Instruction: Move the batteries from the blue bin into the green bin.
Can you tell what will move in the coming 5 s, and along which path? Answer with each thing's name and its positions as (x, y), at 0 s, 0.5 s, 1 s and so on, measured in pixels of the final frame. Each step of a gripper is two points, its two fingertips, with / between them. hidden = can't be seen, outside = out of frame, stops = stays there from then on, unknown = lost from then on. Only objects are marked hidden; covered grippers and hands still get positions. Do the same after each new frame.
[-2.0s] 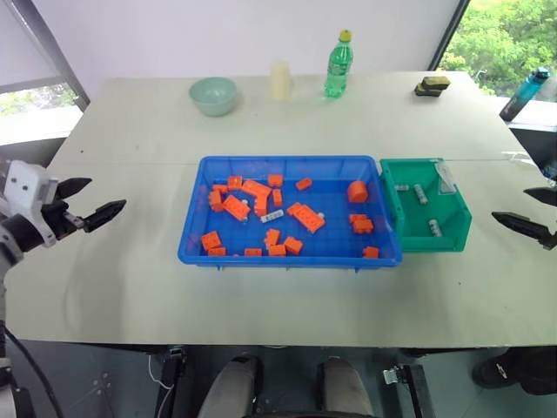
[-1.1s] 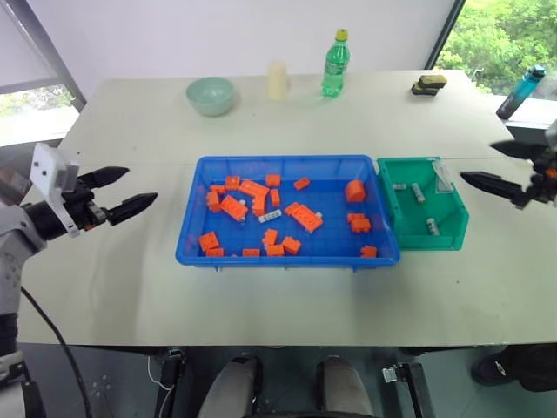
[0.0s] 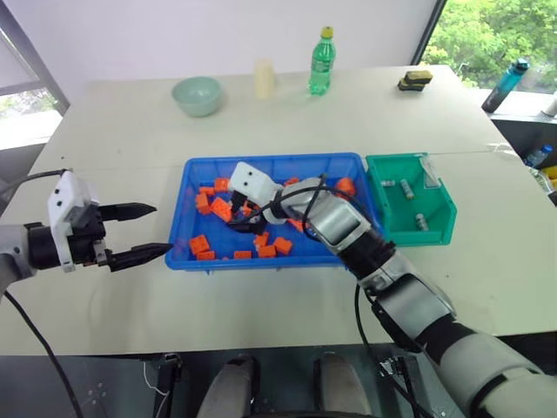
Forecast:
long orange brick: (223, 209) (218, 210) (215, 211) (212, 209) (210, 208) (210, 209) (211, 204) (224, 181) (298, 171) hidden hidden
square orange brick: (248, 207) hidden hidden hidden (238, 219) hidden hidden (251, 216) (248, 216) (250, 216) hidden
square orange brick: (203, 204) (198, 205) (195, 206) stops
left gripper: (157, 209)/(173, 246) (153, 202)/(172, 237) (156, 198)/(175, 233) (156, 197)/(175, 232) (157, 196)/(176, 231) (158, 196)/(177, 231) (159, 196)/(178, 230) (159, 196)/(179, 230) (163, 195)/(182, 229) (168, 194)/(186, 228) (170, 195)/(189, 229)
right gripper: (231, 200)/(226, 224) (218, 210)/(215, 230) (217, 206)/(215, 226) (213, 204)/(213, 221) (211, 204)/(212, 219) (211, 203)/(210, 217) (217, 200)/(216, 215) (235, 176)/(233, 192) (311, 166)/(299, 181) (254, 174)/(241, 194) (220, 200)/(214, 221)

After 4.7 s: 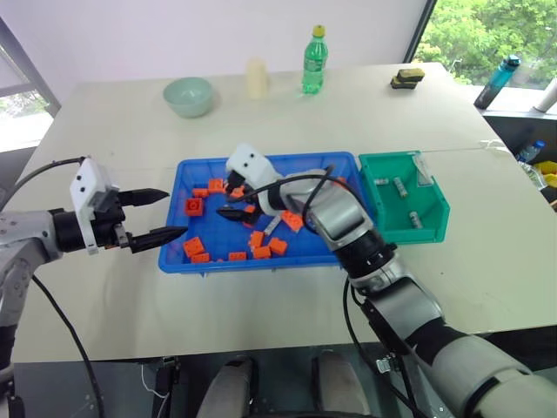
grey battery: hidden hidden (233, 222) (234, 227) hidden (400, 208) (400, 210) hidden hidden hidden (409, 215)
grey battery: (272, 225) hidden hidden hidden (278, 224) (276, 224) (275, 224) (275, 224) (275, 224) (288, 186) (331, 159)
long orange brick: hidden hidden (312, 187) (312, 187) (317, 187) (317, 187) (315, 186) hidden hidden hidden (323, 187)
square orange brick: (194, 207) (194, 207) (193, 207) (193, 207) (199, 206) (199, 205) (198, 206) (198, 206) (198, 206) (201, 205) (205, 204)
left gripper: (170, 194)/(188, 228) (170, 196)/(189, 230) (171, 196)/(190, 230) (171, 195)/(190, 229) (184, 194)/(203, 228) (196, 189)/(215, 224) (203, 187)/(221, 223) (206, 193)/(223, 230) (208, 203)/(225, 240) (211, 198)/(230, 235) (219, 194)/(236, 231)
right gripper: (225, 190)/(216, 211) (217, 206)/(212, 227) (212, 216)/(211, 233) (213, 216)/(214, 224) (298, 165)/(296, 171) (374, 165)/(370, 168) (350, 167)/(346, 184) (298, 180)/(301, 205) (265, 216)/(276, 238) (282, 180)/(285, 194) (331, 157)/(325, 168)

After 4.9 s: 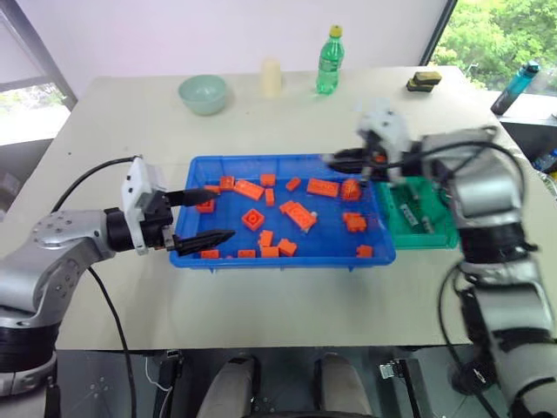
grey battery: (331, 159) hidden hidden hidden hidden hidden hidden hidden (393, 218) hidden hidden
grey battery: (309, 222) (309, 222) (309, 222) (307, 223) (303, 228) (301, 228) (298, 228) (299, 229) (301, 228) (300, 226) (317, 211)
long orange brick: (302, 216) (302, 216) (302, 216) (299, 215) (293, 211) (290, 210) (287, 210) (275, 209) (245, 211) (250, 206) (252, 206)
small orange brick: (287, 206) (287, 206) (287, 206) (285, 206) hidden hidden hidden hidden hidden (273, 201) (275, 201)
left gripper: (218, 194)/(235, 232) (221, 193)/(238, 231) (225, 192)/(240, 230) (225, 191)/(240, 229) (226, 190)/(242, 227) (226, 185)/(244, 223) (226, 184)/(244, 222) (226, 183)/(244, 220) (227, 183)/(245, 221) (229, 189)/(246, 228) (232, 187)/(247, 226)
right gripper: (331, 156)/(327, 165) (333, 162)/(318, 180) (336, 167)/(309, 194) (307, 209)/(294, 226) (297, 211)/(289, 220) (278, 200)/(270, 211) (287, 207)/(278, 220) (273, 204)/(268, 215) (256, 206)/(248, 223) (310, 215)/(292, 232) (324, 206)/(308, 221)

